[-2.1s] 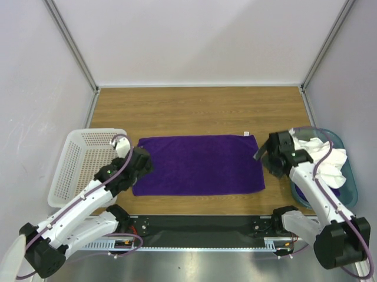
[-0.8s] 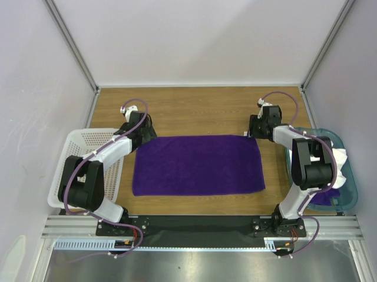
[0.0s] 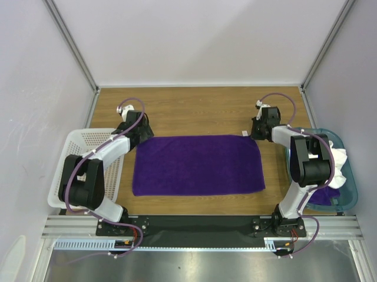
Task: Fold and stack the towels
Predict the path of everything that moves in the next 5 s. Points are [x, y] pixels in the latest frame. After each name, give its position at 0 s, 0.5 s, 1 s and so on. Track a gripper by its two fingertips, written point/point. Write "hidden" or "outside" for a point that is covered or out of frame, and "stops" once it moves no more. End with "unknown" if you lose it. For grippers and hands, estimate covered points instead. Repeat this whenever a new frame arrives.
purple towel: [199, 166] [200, 164] [203, 163] [204, 162] [204, 162] [204, 162] [204, 162] [204, 162] [204, 161] [203, 159] [201, 158]
robot's left gripper: [136, 139]/[149, 133] [139, 137]/[148, 133] [145, 136]/[151, 133] [148, 134]/[151, 133] [149, 133]/[150, 132] [149, 130]/[150, 130] [146, 122]/[150, 121] [151, 133]/[154, 132] [150, 137]/[152, 135] [149, 133]/[151, 131] [147, 133]/[149, 131]
robot's right gripper: [252, 136]/[252, 136] [260, 132]/[260, 132] [260, 132]/[260, 132] [261, 132]/[261, 132] [261, 132]/[261, 132] [261, 131]/[261, 131] [255, 121]/[268, 124] [255, 137]/[266, 143] [259, 138]/[270, 145] [260, 146]/[271, 153] [255, 129]/[263, 135]

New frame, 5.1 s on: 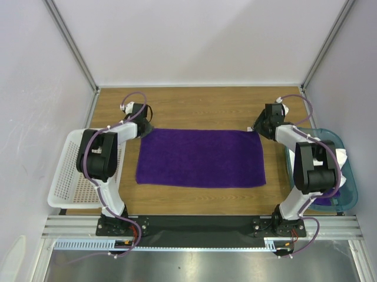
robot's left gripper: [146, 132]/[149, 130] [145, 122]/[153, 118] [142, 137]/[150, 134] [143, 145]/[152, 142] [143, 167]/[157, 162] [135, 180]/[148, 173] [139, 179]/[147, 175] [138, 180]/[148, 174] [140, 179]/[144, 176] [143, 178]/[143, 178] [145, 178]/[145, 178]
robot's right gripper: [254, 127]/[262, 132] [252, 127]/[258, 131] [250, 126]/[256, 130] [252, 123]/[259, 127] [223, 113]/[239, 117] [207, 126]/[223, 127] [193, 126]/[209, 127] [162, 125]/[177, 124] [146, 129]/[160, 127] [139, 133]/[152, 131] [140, 134]/[151, 134]

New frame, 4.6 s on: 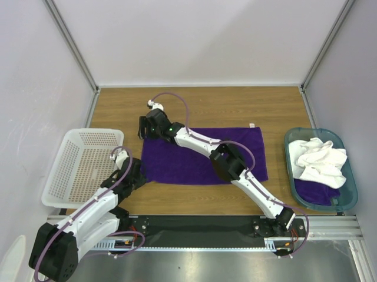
purple towel: [204, 156] [204, 156] [203, 155] [202, 155] [201, 155] [206, 153] [204, 154] [187, 153] [194, 154] [201, 155] [205, 154]
robot's left gripper: [143, 178]/[143, 178] [145, 177]/[145, 177] [146, 177]/[146, 177] [146, 176]/[146, 176] [148, 175]/[148, 175] [153, 172]/[153, 172] [150, 162]/[150, 162] [126, 164]/[126, 164] [151, 154]/[151, 154] [180, 165]/[180, 165] [196, 163]/[196, 163]
robot's right gripper: [139, 135]/[151, 134] [140, 133]/[151, 133] [142, 134]/[147, 134] [144, 135]/[145, 135] [143, 135]/[143, 135] [151, 122]/[151, 122] [162, 121]/[162, 121] [137, 117]/[137, 117] [155, 118]/[155, 118] [178, 116]/[178, 116] [198, 116]/[198, 116]

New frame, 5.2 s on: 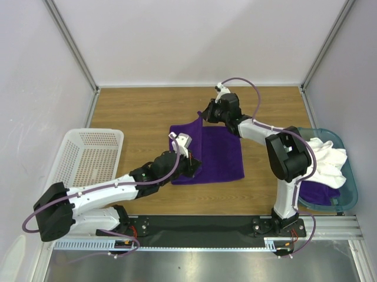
purple towel: [207, 154] [208, 154] [210, 154] [211, 154] [211, 154] [211, 155] [212, 155] [213, 155] [214, 155] stops
robot's left gripper: [201, 162]/[201, 162] [212, 165]/[212, 165] [219, 164]/[219, 164] [228, 167]/[228, 167] [234, 171]/[234, 171] [237, 174]/[237, 174] [239, 176]/[239, 176] [239, 176]/[239, 176] [242, 176]/[242, 176] [245, 177]/[245, 177] [245, 177]/[245, 177]
robot's right gripper: [202, 115]/[202, 115] [214, 120]/[214, 120] [221, 119]/[221, 119] [226, 121]/[226, 121] [230, 125]/[230, 125] [232, 128]/[232, 128] [235, 129]/[235, 129] [235, 128]/[235, 128] [237, 128]/[240, 128] stops

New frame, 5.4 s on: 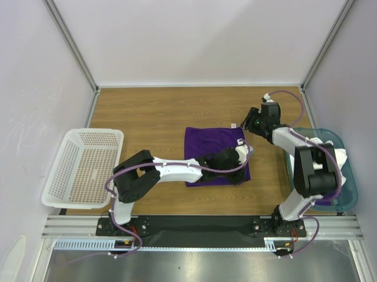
robot's left gripper: [245, 179]/[245, 179] [246, 180]/[246, 180] [247, 180]/[247, 180] [247, 180]/[247, 180] [246, 181]/[246, 181] [247, 182]/[247, 182] [245, 181]/[249, 185] [214, 173]/[226, 180] [180, 183]/[191, 183] [182, 184]/[190, 185] [183, 184]/[190, 186]
robot's right gripper: [242, 125]/[250, 129] [250, 144]/[256, 147] [247, 160]/[254, 164] [242, 165]/[249, 171] [241, 167]/[248, 173] [241, 168]/[248, 174] [241, 168]/[250, 175] [243, 166]/[252, 172] [242, 179]/[252, 184] [242, 181]/[251, 186] [242, 182]/[249, 186]

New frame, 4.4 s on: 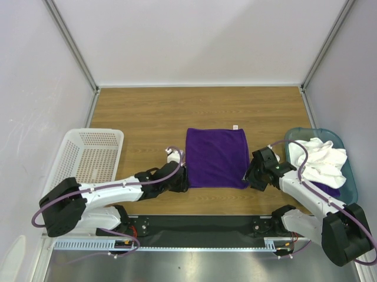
purple towel: [217, 159] [217, 159] [217, 158] [215, 158] [213, 158] [213, 159] [212, 159] [210, 160] [209, 162] stops
robot's left gripper: [182, 183]/[190, 184] [183, 185]/[190, 187] [185, 184]/[186, 184] [180, 182]/[180, 182] [177, 183]/[182, 183] [180, 182]/[183, 182] [179, 182]/[179, 182] [172, 184]/[172, 184] [171, 185]/[171, 185] [168, 186]/[168, 186] [163, 184]/[173, 186]
robot's right gripper: [242, 181]/[251, 186] [242, 182]/[250, 187] [243, 183]/[246, 185] [240, 184]/[240, 184] [236, 172]/[236, 172] [237, 169]/[237, 169] [241, 172]/[241, 172] [240, 176]/[240, 176] [239, 190]/[239, 190] [231, 192]/[237, 195] [240, 149]/[248, 153]

